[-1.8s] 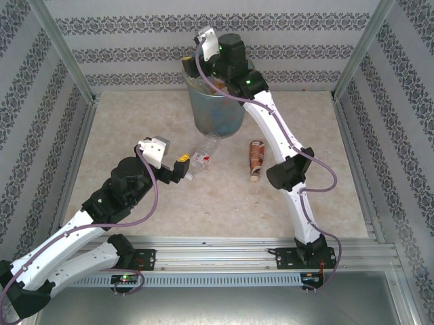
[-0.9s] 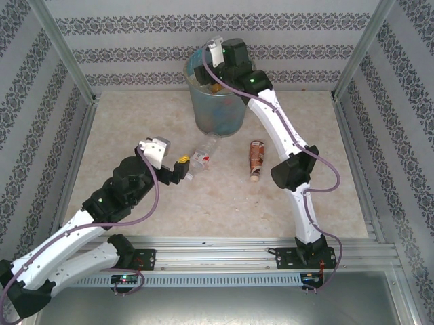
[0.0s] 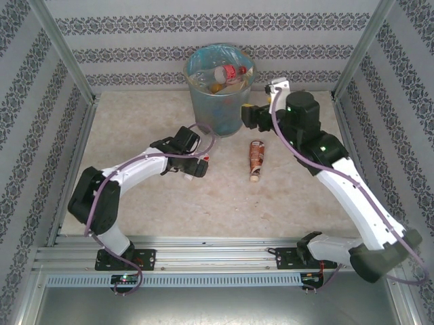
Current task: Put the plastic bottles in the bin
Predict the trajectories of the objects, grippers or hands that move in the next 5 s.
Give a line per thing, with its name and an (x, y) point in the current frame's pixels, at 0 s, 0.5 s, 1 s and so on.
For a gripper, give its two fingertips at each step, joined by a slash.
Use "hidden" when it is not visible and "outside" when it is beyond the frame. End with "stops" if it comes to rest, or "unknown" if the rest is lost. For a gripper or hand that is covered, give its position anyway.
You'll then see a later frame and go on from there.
clear bottle with white cap: (203, 155) (203, 155) (204, 155) (202, 154) (199, 153) (198, 112) (199, 60) (204, 35) (216, 50) (212, 56) (210, 58)
robot's left gripper: (181, 162)/(201, 169) (189, 169)/(200, 173) (179, 157)/(195, 165) (195, 161)/(210, 167) (194, 163)/(204, 168) (179, 121)/(189, 130) (184, 53)/(193, 63) (193, 45)/(202, 54) (194, 46)/(210, 60) (194, 46)/(210, 59) (188, 37)/(207, 46)
robot's right gripper: (245, 106)/(267, 100) (258, 105)/(282, 99) (257, 104)/(280, 98) (257, 109)/(280, 103) (258, 111)/(281, 106) (250, 101)/(273, 95) (246, 107)/(266, 101) (240, 123)/(258, 119) (234, 127)/(251, 123) (232, 128)/(249, 124) (227, 80)/(242, 79)

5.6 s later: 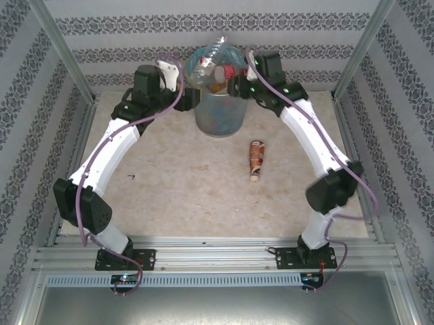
brown coffee bottle: (256, 159) (256, 159) (257, 159) (257, 159) (259, 159) (262, 161) (263, 164) (260, 149) (248, 109) (237, 69) (229, 50)
robot's left gripper: (181, 87)/(198, 92) (185, 117)/(199, 128) (196, 139)/(207, 152) (198, 139)/(209, 153) (199, 140)/(210, 153) (207, 136)/(217, 151) (215, 137)/(224, 152) (224, 141)/(233, 158) (215, 128)/(227, 145) (187, 92)/(207, 104) (183, 100)/(203, 112)
robot's right gripper: (231, 84)/(244, 85) (257, 136)/(273, 137) (250, 154)/(268, 156) (249, 159)/(261, 161) (251, 156)/(262, 158) (254, 161)/(265, 163) (256, 163)/(267, 165) (258, 162)/(269, 164) (265, 144)/(276, 146) (247, 59)/(260, 59) (216, 45)/(228, 44)

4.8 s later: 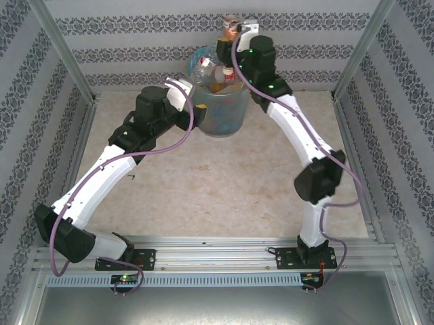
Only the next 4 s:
brown coffee bottle: (230, 45) (227, 57) (225, 68) (225, 74) (225, 80) (225, 83) stops
robot's left gripper: (182, 94)/(202, 106) (183, 102)/(202, 114) (186, 104)/(205, 116) (184, 106)/(204, 118) (179, 104)/(201, 115) (170, 101)/(192, 110) (131, 119)/(155, 119) (120, 154)/(141, 152) (125, 159)/(149, 158)
robot's right gripper: (223, 40)/(236, 39) (218, 53)/(230, 51) (219, 64)/(233, 61) (217, 37)/(237, 33) (219, 48)/(229, 46) (215, 71)/(221, 70) (235, 66)/(252, 63) (297, 154)/(314, 157) (283, 155)/(302, 155)

